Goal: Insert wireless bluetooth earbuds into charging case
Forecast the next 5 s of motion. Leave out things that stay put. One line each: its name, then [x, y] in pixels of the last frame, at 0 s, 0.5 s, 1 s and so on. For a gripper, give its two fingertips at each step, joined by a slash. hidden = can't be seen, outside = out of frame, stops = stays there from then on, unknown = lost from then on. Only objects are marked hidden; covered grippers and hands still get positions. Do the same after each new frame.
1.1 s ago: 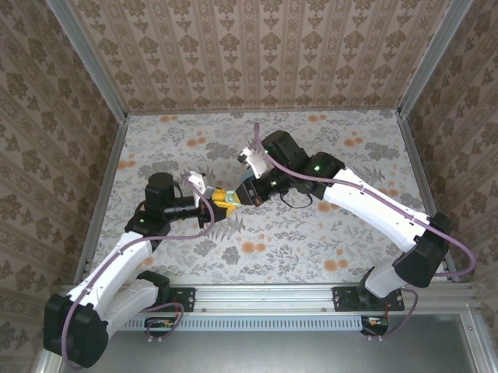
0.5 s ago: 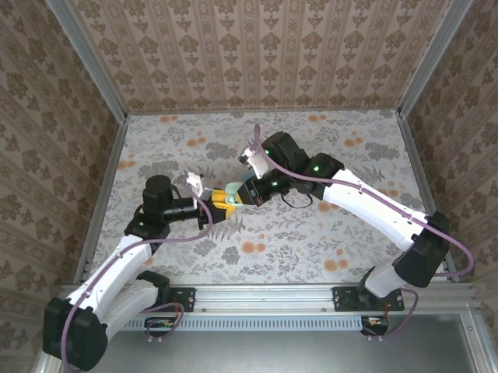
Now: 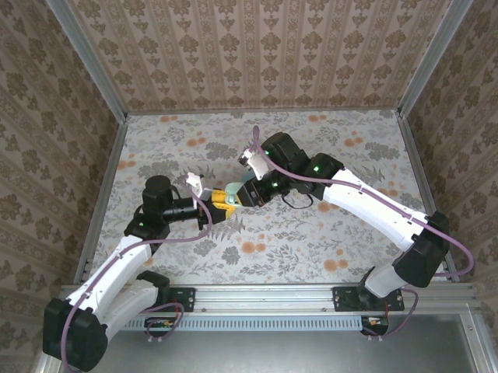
mint green earbud charging case: [236, 194] [236, 194] [236, 192] [236, 192] [236, 191] [236, 191] [239, 198] [241, 200] [241, 189] [239, 183] [238, 180]
robot's left gripper: [233, 198]/[235, 205] [233, 197]/[235, 204] [233, 196]/[235, 204] [233, 196]/[235, 203] [233, 195]/[235, 203] [233, 195]/[235, 202] [235, 197]/[237, 205] [237, 198]/[239, 206] [236, 185]/[239, 193] [236, 181]/[239, 189] [234, 178]/[239, 188]
robot's right gripper: [237, 199]/[241, 196] [237, 198]/[242, 195] [236, 197]/[242, 193] [236, 196]/[243, 191] [236, 195]/[243, 191] [237, 192]/[245, 187] [242, 177]/[250, 173] [240, 170]/[250, 168] [240, 179]/[250, 181] [238, 178]/[243, 181] [237, 175]/[241, 179]

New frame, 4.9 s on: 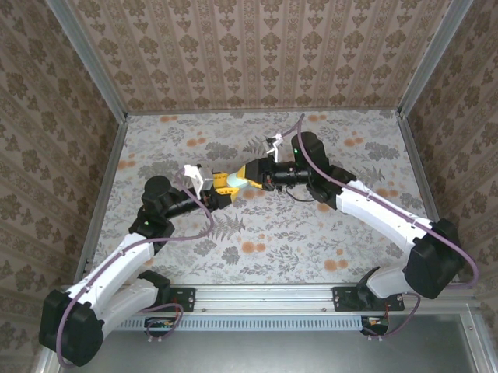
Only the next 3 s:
mint green earbud charging case: [237, 180] [243, 180] [247, 198] [249, 207] stops
robot's left gripper: [235, 179]/[238, 187] [224, 176]/[239, 200] [203, 180]/[225, 197] [196, 184]/[219, 198] [185, 184]/[211, 194] [145, 192]/[173, 188] [141, 192]/[169, 188]
robot's right gripper: [238, 175]/[241, 178] [243, 170]/[246, 173] [247, 197]/[252, 198] [247, 200]/[255, 202] [259, 190]/[273, 190] [326, 170]/[355, 171] [347, 173]/[375, 178]

